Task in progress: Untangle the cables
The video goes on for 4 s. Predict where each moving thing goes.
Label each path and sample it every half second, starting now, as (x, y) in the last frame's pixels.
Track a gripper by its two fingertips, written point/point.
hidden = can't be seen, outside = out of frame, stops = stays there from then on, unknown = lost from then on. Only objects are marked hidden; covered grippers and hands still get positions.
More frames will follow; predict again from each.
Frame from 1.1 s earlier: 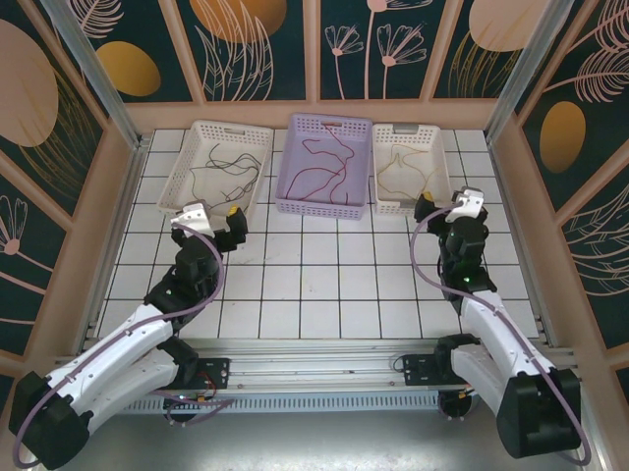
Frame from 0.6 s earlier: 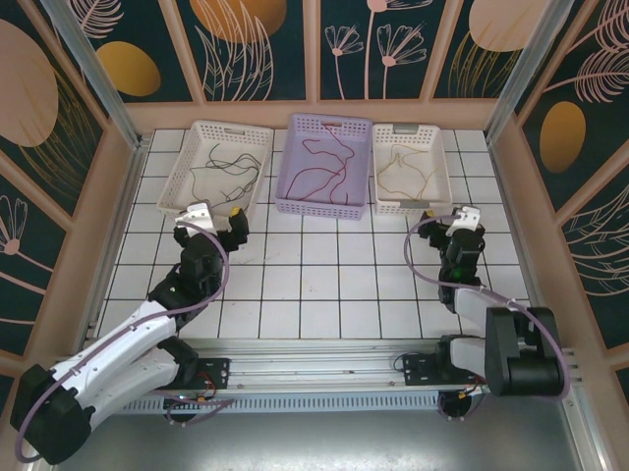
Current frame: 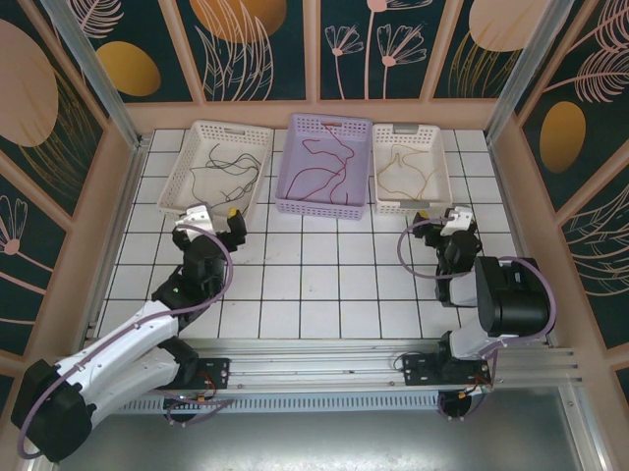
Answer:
robot's left gripper: (191, 220)/(229, 210) (170, 239)/(208, 228) (155, 237)/(191, 223) (166, 215)/(202, 207) (165, 217)/(199, 210) stops

